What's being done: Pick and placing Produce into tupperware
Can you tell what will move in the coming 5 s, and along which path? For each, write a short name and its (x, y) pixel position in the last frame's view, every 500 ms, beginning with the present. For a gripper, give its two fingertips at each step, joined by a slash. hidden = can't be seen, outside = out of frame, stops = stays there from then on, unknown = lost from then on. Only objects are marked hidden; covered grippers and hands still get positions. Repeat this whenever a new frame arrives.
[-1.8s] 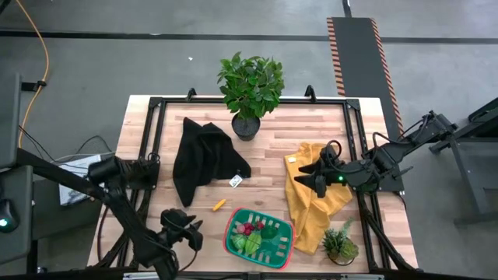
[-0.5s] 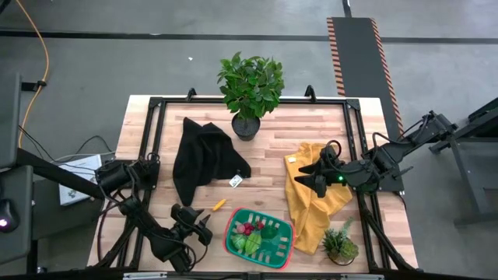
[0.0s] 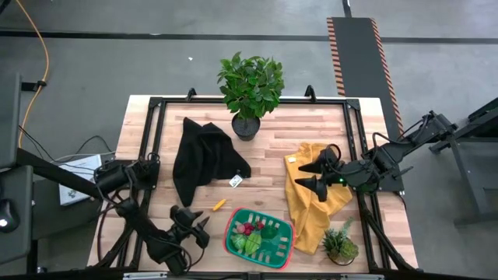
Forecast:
robot's left gripper: (204, 211)/(209, 216) (204, 214)/(208, 221) (210, 210)/(214, 216) (213, 206)/(218, 212) (216, 203)/(221, 209) (217, 202)/(221, 208) (219, 205)/(220, 206) (219, 205)/(220, 206) (218, 202)/(219, 203) (219, 199)/(220, 200) (226, 207)/(226, 209)

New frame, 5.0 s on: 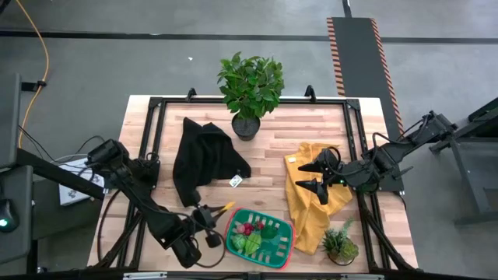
yellow toy corn: (227, 207) (232, 211) (237, 215) (241, 218) (244, 217) (247, 219) (250, 226) (253, 231) (255, 233) stops
robot's left gripper: (226, 207)/(226, 209) (226, 210)/(227, 212) (236, 218)/(236, 220) (237, 215)/(236, 216) (236, 210)/(235, 211) (245, 218)/(244, 220) (246, 226)/(245, 228) (251, 229)/(251, 231) (250, 232)/(250, 234) (250, 235)/(249, 237) (253, 232)/(252, 239)

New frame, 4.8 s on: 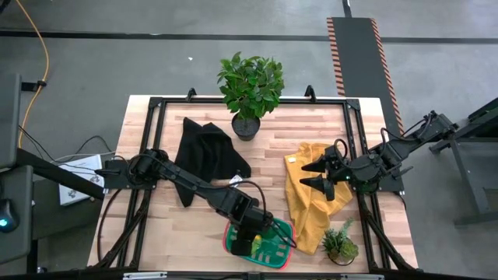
yellow toy corn: (256, 236) hidden hidden hidden (248, 222) stops
robot's left gripper: (252, 234)/(251, 238) (253, 232)/(251, 239) (248, 231)/(248, 238) (255, 207)/(255, 216) (237, 163)/(241, 171) (219, 141)/(224, 149) (184, 112)/(189, 119) (181, 140)/(185, 146) (181, 164)/(185, 168) (182, 171)/(186, 175) (190, 181)/(193, 186)
robot's right gripper: (299, 181)/(301, 170) (299, 181)/(301, 170) (299, 181)/(301, 170) (312, 172)/(310, 160) (332, 144)/(330, 133) (329, 140)/(329, 131) (321, 145)/(324, 136) (320, 159)/(325, 151) (311, 173)/(317, 167) (304, 174)/(313, 168) (305, 175)/(315, 169)

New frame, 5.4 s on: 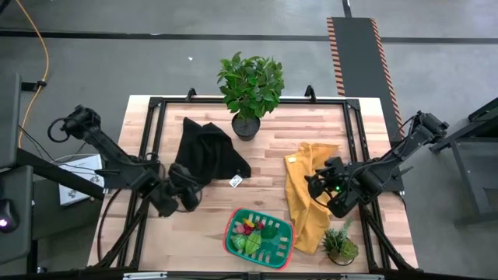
robot's left gripper: (202, 180)/(205, 185) (213, 179)/(215, 185) (221, 177)/(222, 183) (226, 170)/(226, 176) (229, 165)/(228, 173) (234, 163)/(233, 174) (237, 166)/(235, 176) (241, 166)/(241, 176) (241, 167)/(240, 176) (240, 169)/(240, 177) (240, 171)/(240, 176)

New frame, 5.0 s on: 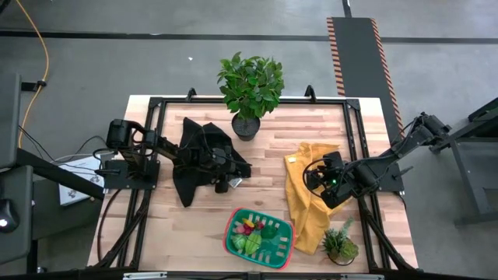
small dark green vegetable: (239, 172) (239, 172) (240, 169) (240, 163) (240, 157) (235, 159) (228, 163) (217, 173) (220, 184) (226, 195) (233, 204)
robot's left gripper: (240, 171)/(240, 176) (241, 171)/(240, 176) (243, 167)/(243, 173) (247, 158)/(247, 163) (247, 153)/(245, 159) (246, 144)/(245, 151) (228, 148)/(225, 156) (218, 165)/(215, 172) (221, 185)/(219, 192) (230, 191)/(228, 198) (237, 205)/(236, 212)
robot's right gripper: (305, 171)/(316, 167) (305, 171)/(316, 167) (305, 171)/(316, 168) (305, 172)/(316, 168) (305, 171)/(316, 167) (304, 173)/(315, 168) (304, 173)/(313, 166) (295, 188)/(298, 179) (295, 190)/(294, 179) (296, 196)/(295, 185) (299, 202)/(298, 191)

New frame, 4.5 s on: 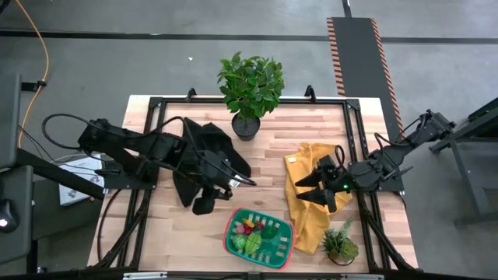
small dark green vegetable: (226, 195) (233, 204) (241, 212) (247, 219) (251, 226) (251, 231) (251, 237) (251, 239) (250, 243) (245, 250) (244, 250)
robot's left gripper: (230, 191)/(228, 198) (237, 205)/(236, 212) (241, 209)/(241, 216) (249, 219)/(249, 225) (247, 227)/(246, 233) (248, 232)/(248, 238) (248, 237)/(247, 243) (247, 237)/(246, 244) (247, 236)/(246, 244) (247, 236)/(246, 245) (253, 222)/(253, 223)
robot's right gripper: (296, 196)/(295, 185) (299, 202)/(298, 191) (305, 201)/(305, 186) (303, 217)/(302, 201) (298, 224)/(297, 207) (297, 223)/(296, 207) (296, 223)/(296, 207) (296, 223)/(296, 207) (296, 223)/(296, 207) (295, 222)/(295, 206) (301, 196)/(302, 179)

